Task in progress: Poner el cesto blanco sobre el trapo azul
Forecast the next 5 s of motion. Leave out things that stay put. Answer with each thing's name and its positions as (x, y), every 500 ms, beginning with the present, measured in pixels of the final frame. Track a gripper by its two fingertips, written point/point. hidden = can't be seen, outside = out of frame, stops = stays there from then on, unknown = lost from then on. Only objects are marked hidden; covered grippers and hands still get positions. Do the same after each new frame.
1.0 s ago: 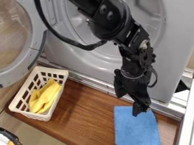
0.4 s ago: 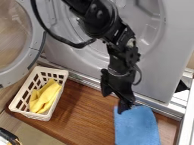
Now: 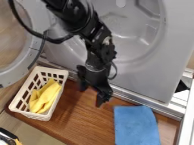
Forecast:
white plastic basket: (39, 93) (39, 93) (38, 93) (39, 92) (44, 92) (53, 89) (79, 92) (102, 103) (118, 115) (118, 116) (119, 116)
yellow cloth: (44, 97) (44, 97) (43, 97) (43, 99) (48, 99) (57, 93) (83, 97) (105, 110) (120, 125) (122, 125) (123, 124)
black robot gripper: (82, 91)/(98, 106) (61, 92)/(79, 103) (46, 92)/(66, 100) (52, 99)/(62, 103) (58, 101)/(63, 104) (66, 94)/(72, 98) (92, 97)/(98, 103) (115, 112)/(121, 118) (131, 129)/(137, 135) (131, 124)/(144, 136) (132, 118)/(150, 136)

